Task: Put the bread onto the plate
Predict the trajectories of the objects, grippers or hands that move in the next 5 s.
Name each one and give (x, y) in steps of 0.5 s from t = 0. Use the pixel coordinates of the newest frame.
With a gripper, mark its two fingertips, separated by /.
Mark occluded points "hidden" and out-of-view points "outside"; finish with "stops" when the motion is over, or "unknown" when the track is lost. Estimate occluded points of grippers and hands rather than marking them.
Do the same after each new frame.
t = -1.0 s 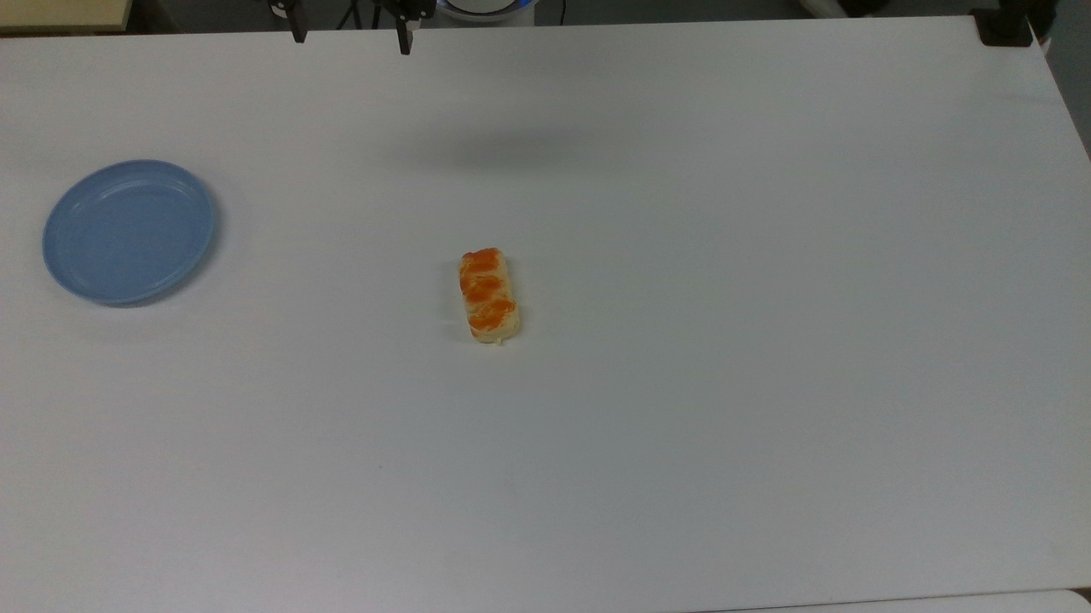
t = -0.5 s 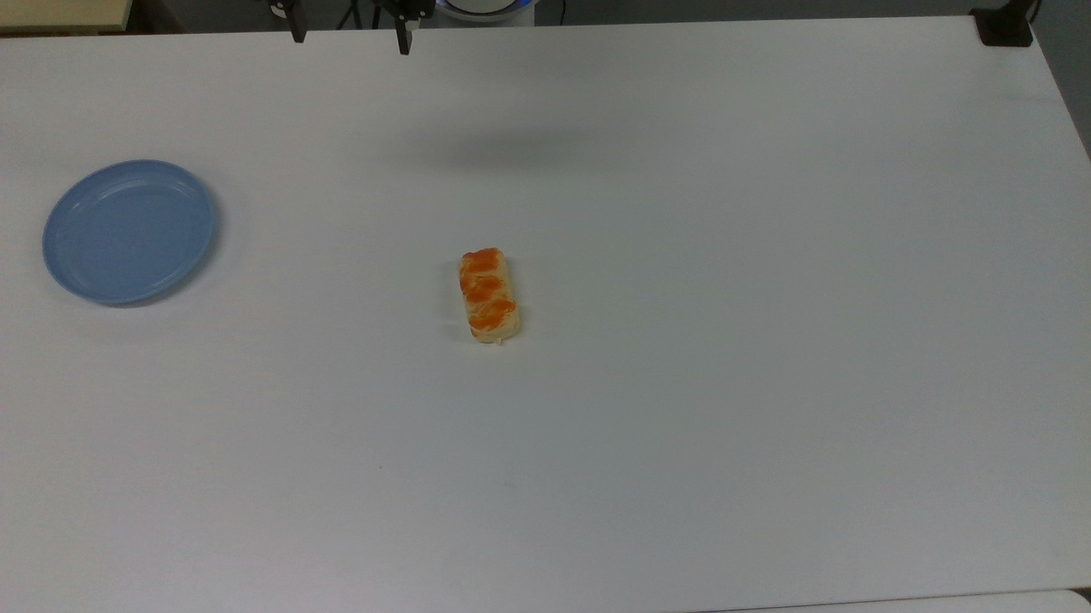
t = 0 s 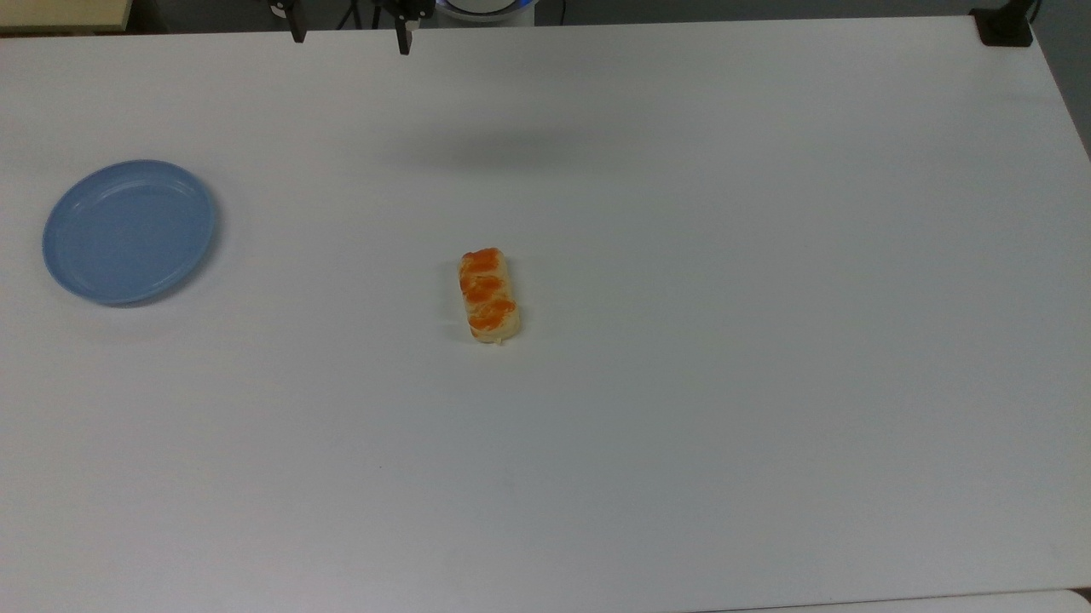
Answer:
golden bread roll: (489, 296) (489, 296) (489, 296) (489, 296) (489, 296) (489, 296) (489, 296) (489, 296) (489, 298) (408, 288) (239, 248)
black two-finger gripper: (300, 41)/(406, 53) (300, 41)/(406, 53) (301, 43)/(406, 53) (305, 46)/(411, 54) (325, 63)/(430, 68) (399, 154)/(495, 152) (446, 247)/(530, 246) (453, 284)/(532, 284) (465, 291)/(511, 289) (386, 278)/(428, 278) (217, 239)/(261, 240)

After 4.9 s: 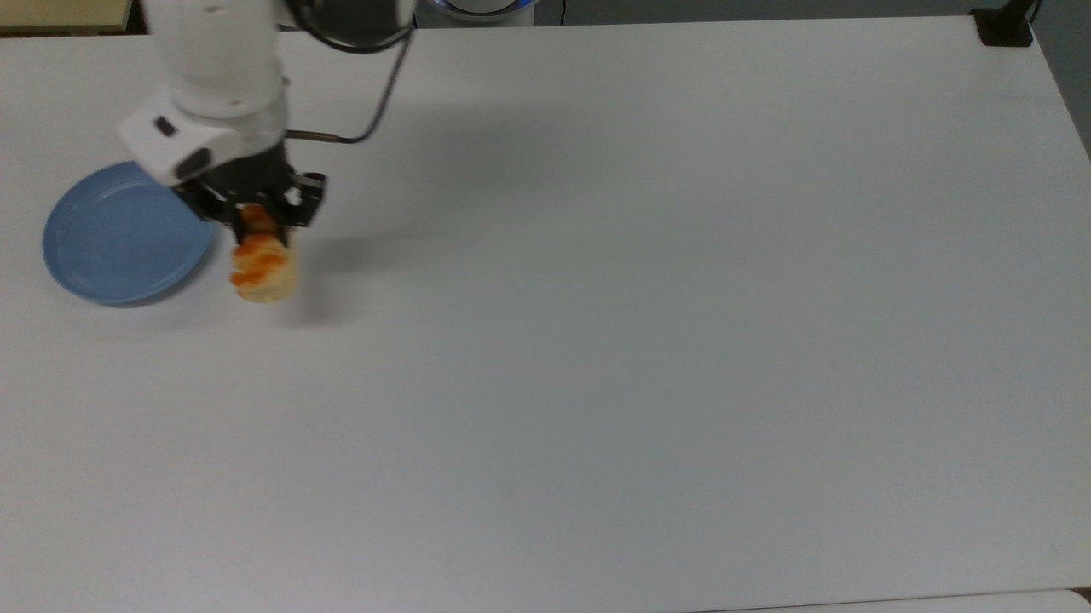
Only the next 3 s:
golden bread roll: (262, 252) (176, 238) (136, 238) stops
black two-finger gripper: (240, 243)/(285, 243) (154, 227)/(197, 231) (102, 225)/(161, 232) (78, 195)/(157, 211) (113, 117)/(204, 139) (253, 63)/(351, 83) (328, 72)/(430, 83)

